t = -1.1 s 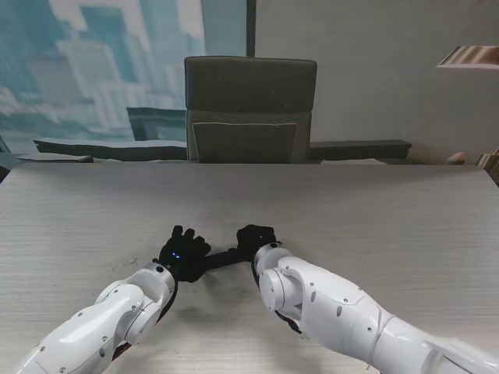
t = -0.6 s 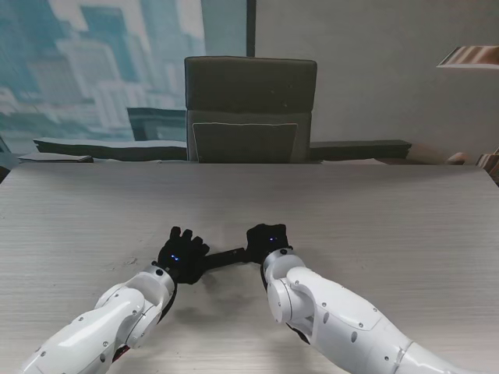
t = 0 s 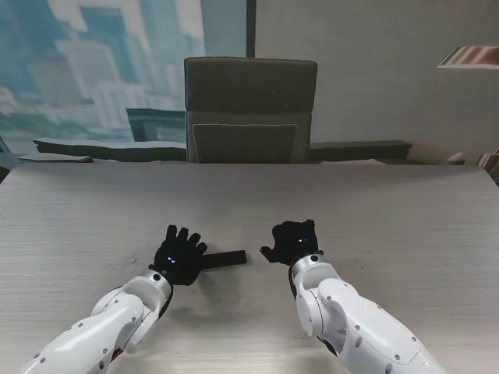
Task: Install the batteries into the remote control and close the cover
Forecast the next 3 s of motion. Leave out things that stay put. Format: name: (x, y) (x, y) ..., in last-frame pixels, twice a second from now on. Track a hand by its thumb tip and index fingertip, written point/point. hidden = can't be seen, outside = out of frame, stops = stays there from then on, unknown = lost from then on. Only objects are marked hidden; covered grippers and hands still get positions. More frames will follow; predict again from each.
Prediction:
left robot hand: (200, 264)/(204, 246) (195, 264)/(199, 238) (204, 245)/(205, 213) (196, 235)/(196, 199) (185, 239)/(186, 198) (183, 241)/(184, 199) (182, 242)/(183, 200)
right robot hand: (260, 249)/(275, 232) (260, 245)/(275, 224) (253, 235)/(265, 213) (260, 240)/(262, 202) (267, 248)/(265, 200) stops

